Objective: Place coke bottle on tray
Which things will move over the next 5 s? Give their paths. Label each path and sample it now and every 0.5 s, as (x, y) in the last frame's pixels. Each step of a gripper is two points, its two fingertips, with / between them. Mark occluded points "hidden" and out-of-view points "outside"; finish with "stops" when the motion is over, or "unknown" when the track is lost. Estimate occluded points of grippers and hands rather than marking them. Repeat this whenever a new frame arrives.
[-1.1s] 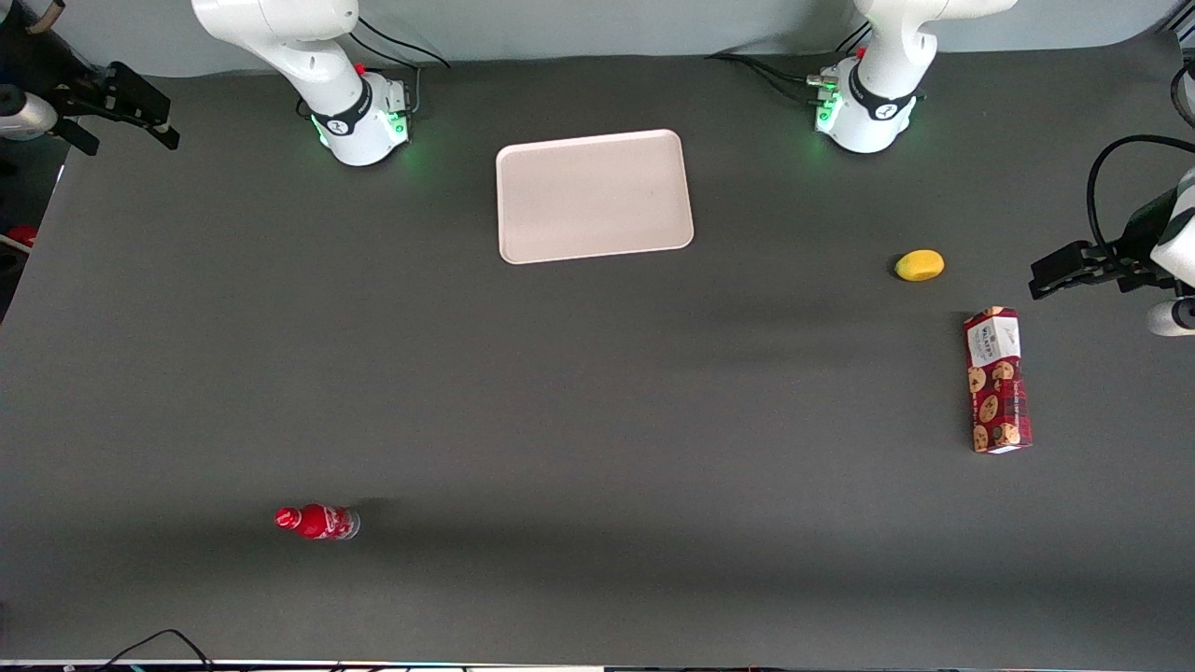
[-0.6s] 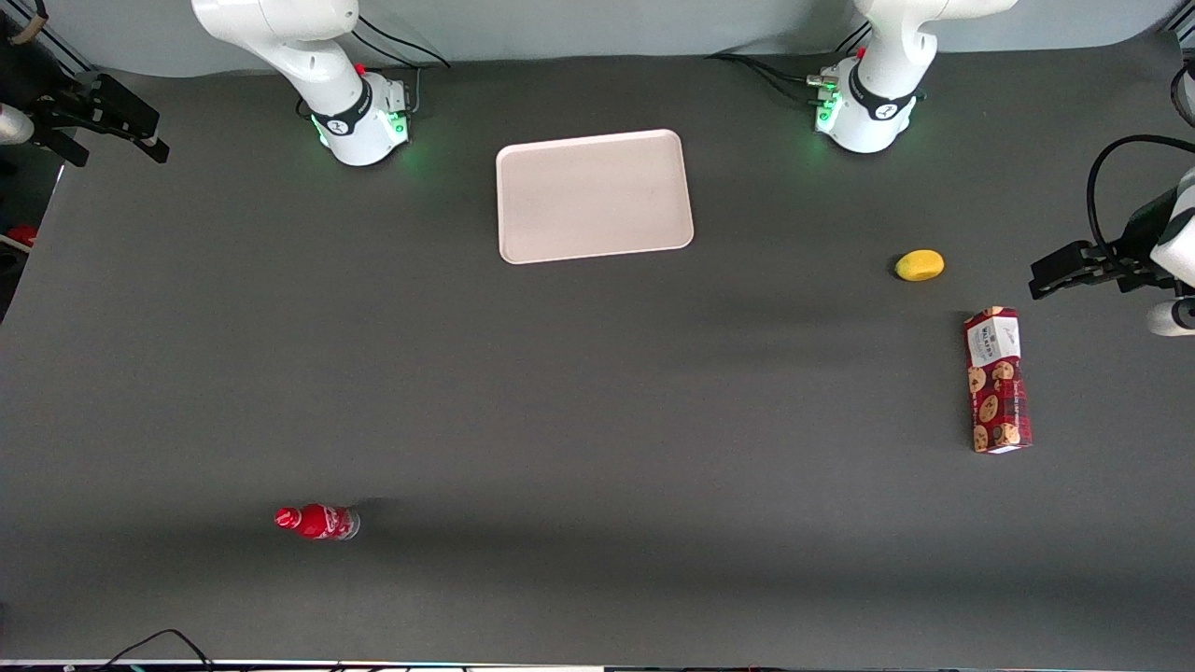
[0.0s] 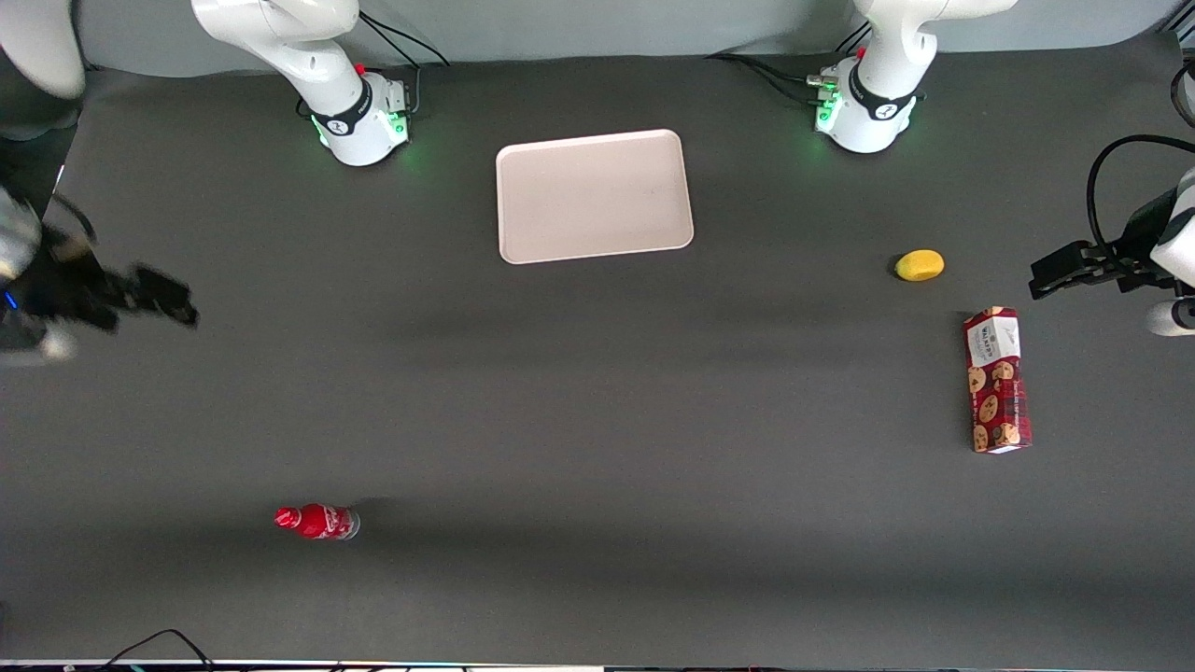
red coke bottle: (319, 521) (319, 521) (319, 521) (319, 521) (319, 521) (326, 487) (302, 378) (368, 233) (485, 174) (519, 189) (528, 193)
gripper: (124, 331)/(196, 327) (208, 485)/(272, 480) (247, 523)/(306, 517) (263, 531)/(291, 529) (274, 530)/(293, 528) (286, 515)/(305, 513) (237, 395)/(259, 391) (314, 195)/(339, 192) (454, 170)/(474, 170) (507, 177)/(523, 179) (507, 184)/(523, 187)

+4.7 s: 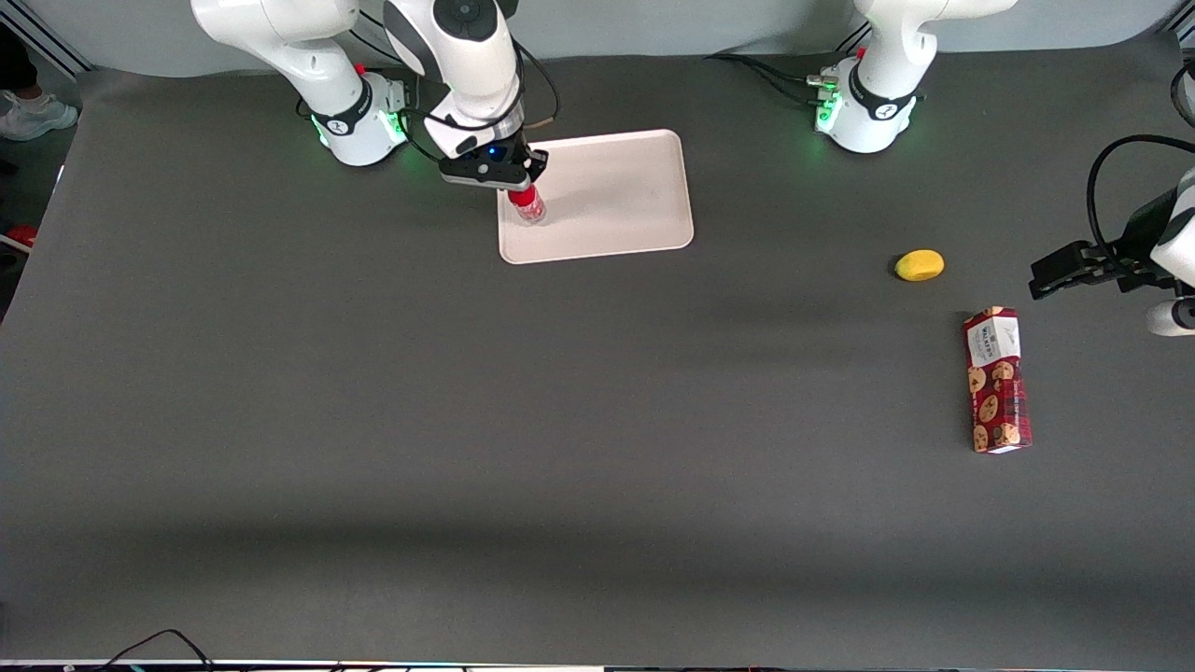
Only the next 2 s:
gripper: (504, 187)/(520, 189) (508, 182)/(525, 185) (490, 177)/(539, 186) (439, 157)/(501, 170) (230, 221)/(306, 226)

